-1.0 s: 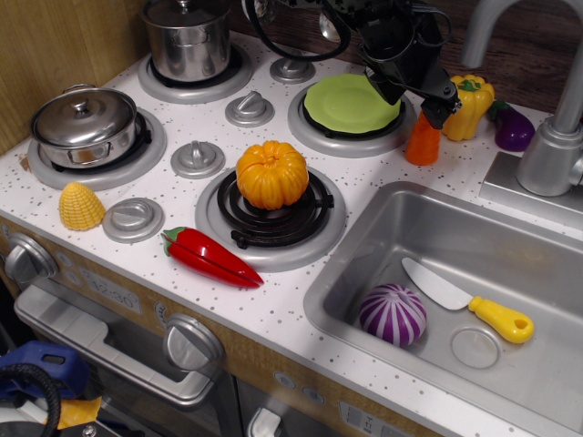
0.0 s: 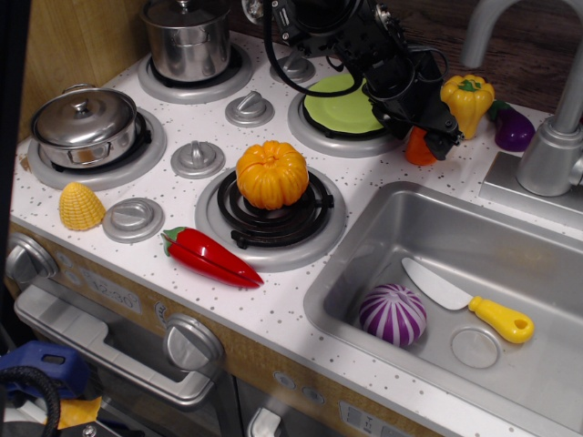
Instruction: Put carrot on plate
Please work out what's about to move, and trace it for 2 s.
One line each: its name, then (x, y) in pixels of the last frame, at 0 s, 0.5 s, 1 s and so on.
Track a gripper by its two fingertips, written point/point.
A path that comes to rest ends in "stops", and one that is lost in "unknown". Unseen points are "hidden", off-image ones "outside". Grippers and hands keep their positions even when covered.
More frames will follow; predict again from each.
orange toy carrot: (424, 140) (420, 139) (400, 106) (364, 89) (354, 81)
black robot gripper: (399, 137)/(439, 157) (400, 138)/(430, 153) (382, 103)/(410, 118) (347, 86)/(372, 100) (337, 78)/(361, 92)

